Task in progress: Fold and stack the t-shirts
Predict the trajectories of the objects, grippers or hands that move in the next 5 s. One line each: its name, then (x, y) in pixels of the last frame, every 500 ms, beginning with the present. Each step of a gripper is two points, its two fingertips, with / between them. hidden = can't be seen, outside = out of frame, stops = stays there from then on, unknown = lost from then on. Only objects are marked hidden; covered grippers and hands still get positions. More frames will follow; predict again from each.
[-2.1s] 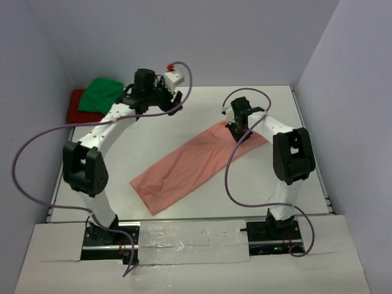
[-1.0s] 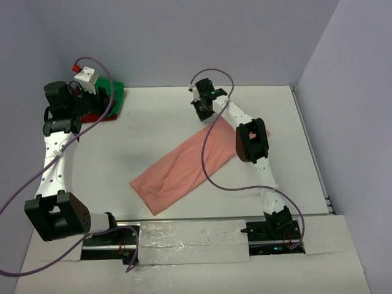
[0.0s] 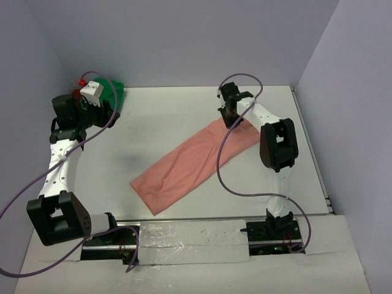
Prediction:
salmon pink t-shirt: (194, 164) (193, 163) (190, 155) (189, 149) (189, 149) (189, 149) (191, 149) (210, 147) (227, 146) stops
robot's left gripper: (109, 110)/(120, 114) (110, 112)/(120, 115) (116, 117)/(124, 121) (119, 119)/(128, 125) (120, 122)/(129, 128) (118, 121)/(128, 127) stops
robot's right gripper: (231, 129)/(231, 129) (232, 147)/(232, 147) (216, 125)/(216, 125) (193, 119)/(193, 119) (172, 137)/(172, 137) (172, 179)/(172, 179) (174, 192)/(174, 192) (205, 191)/(205, 191) (249, 184)/(249, 184) (223, 180)/(223, 180) (215, 187)/(215, 187)

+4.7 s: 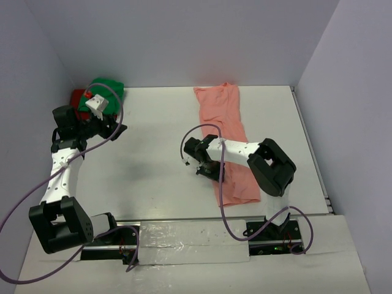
robot's left gripper: (116, 119)/(127, 126) (116, 120)/(126, 128) (116, 125)/(127, 132) (119, 132)/(129, 140) (119, 135)/(129, 142) (115, 134)/(126, 141) (115, 134)/(126, 141) (113, 133)/(125, 141) stops
robot's right gripper: (222, 181)/(222, 181) (211, 189)/(211, 189) (199, 173)/(199, 173) (231, 181)/(234, 176) (235, 179)/(235, 179) (220, 180)/(220, 180) (216, 182)/(220, 175) (230, 194)/(233, 183) (237, 206)/(238, 193) (228, 209)/(227, 196) (228, 210)/(226, 198)

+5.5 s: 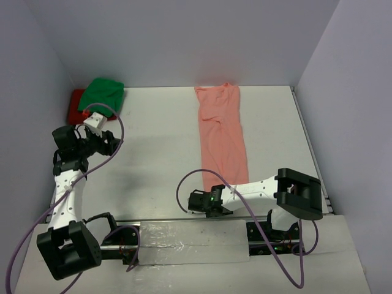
salmon pink t-shirt: (222, 146) (222, 146) (222, 146) (222, 146) (220, 145) (219, 136) (219, 130) (219, 125) stops
robot's left gripper: (111, 134)/(123, 140) (107, 138)/(124, 138) (114, 138)/(133, 139) stops
robot's right gripper: (228, 205)/(227, 195) (228, 205)/(227, 195) (228, 204)/(226, 194) (226, 200)/(226, 200) (222, 198)/(222, 198) (220, 169)/(220, 169) (216, 147)/(216, 147) (216, 128)/(216, 128) (217, 121)/(217, 121) (214, 122)/(219, 112) (221, 121)/(228, 111)

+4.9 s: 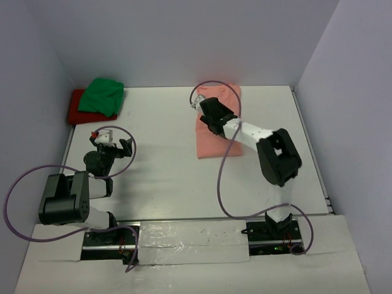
salmon pink t-shirt: (219, 122) (219, 122) (219, 122) (218, 122) (215, 132) (208, 155) (204, 154) (205, 140) (200, 132) (197, 132) (193, 135)
robot's right gripper: (221, 121)/(229, 112) (222, 156)/(226, 145) (226, 165)/(228, 154) (222, 155)/(223, 145) (220, 149)/(220, 149) (210, 186)/(210, 186) (206, 163)/(206, 163) (215, 129)/(215, 129) (207, 117)/(207, 117) (198, 124)/(198, 124) (207, 142)/(207, 141)

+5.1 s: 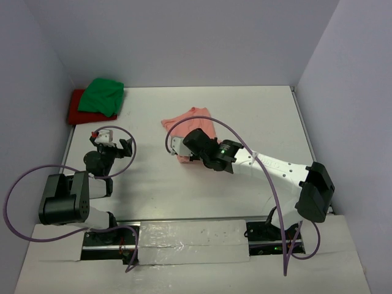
salmon pink t-shirt: (193, 135) (192, 135) (188, 127) (188, 127) (187, 127) (186, 129) (183, 132) (170, 150) (164, 158) stops
robot's left gripper: (113, 136)/(131, 138) (113, 136)/(131, 138) (113, 136)/(131, 138) (112, 136)/(131, 138) (112, 136)/(131, 138) (112, 136)/(131, 138) (112, 136)/(131, 138) (112, 126)/(130, 128) (105, 100)/(126, 105) (122, 134)/(138, 141) (129, 129)/(144, 142)
robot's right gripper: (208, 143)/(208, 143) (197, 131)/(197, 130) (184, 117)/(188, 101) (186, 116)/(193, 102) (187, 110)/(187, 110) (190, 136)/(190, 136) (168, 150)/(168, 150) (153, 162)/(153, 162) (171, 121)/(182, 112) (223, 104)/(243, 94) (239, 112)/(260, 103)

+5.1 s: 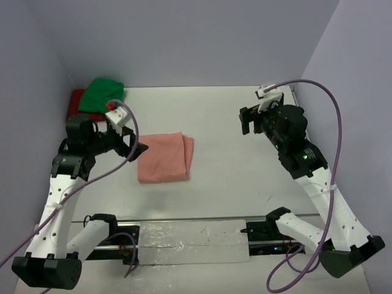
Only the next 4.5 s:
salmon pink t-shirt: (164, 158) (164, 158) (164, 158) (162, 150) (161, 149) (155, 148) (128, 149) (104, 151) (100, 153) (98, 154)
robot's left gripper: (134, 131)/(148, 146) (149, 167)/(158, 185) (161, 165)/(169, 183) (171, 157)/(177, 168) (173, 164)/(173, 164) (167, 163)/(167, 163) (141, 162)/(141, 162) (118, 167)/(118, 167) (109, 156)/(121, 163) (101, 124)/(124, 126)
robot's right gripper: (241, 113)/(262, 105) (240, 119)/(261, 111) (243, 127)/(263, 120) (244, 125)/(264, 119) (245, 126)/(264, 120) (244, 127)/(263, 122) (245, 123)/(264, 118) (246, 120)/(266, 115) (246, 122)/(265, 117) (248, 134)/(268, 127)

